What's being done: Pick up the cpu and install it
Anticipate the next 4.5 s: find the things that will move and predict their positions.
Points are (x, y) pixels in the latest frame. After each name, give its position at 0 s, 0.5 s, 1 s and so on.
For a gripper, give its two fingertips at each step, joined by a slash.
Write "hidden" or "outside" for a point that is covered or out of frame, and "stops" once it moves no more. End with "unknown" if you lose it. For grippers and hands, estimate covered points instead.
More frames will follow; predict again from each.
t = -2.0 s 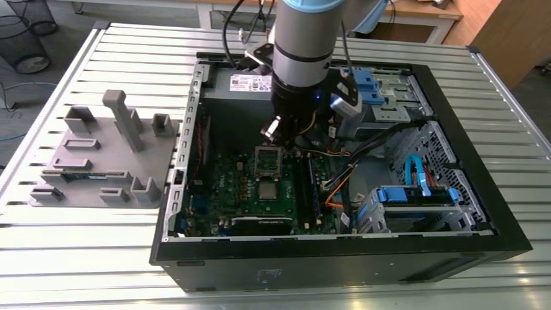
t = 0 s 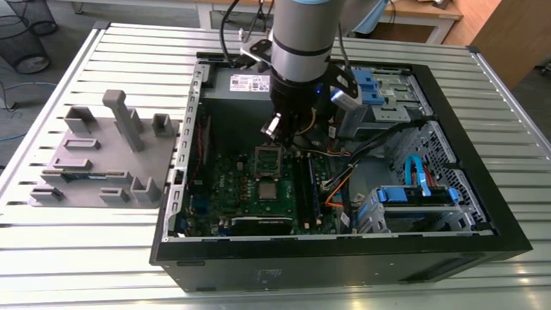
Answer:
gripper: (288, 144)/(288, 145) (288, 144)/(288, 144) (288, 144)/(287, 144) (287, 145)/(287, 145) (287, 147)/(287, 147) (286, 149)/(286, 150) (286, 152)/(285, 152) (285, 153)/(285, 154) (285, 155)/(285, 156) (285, 159)/(285, 159)

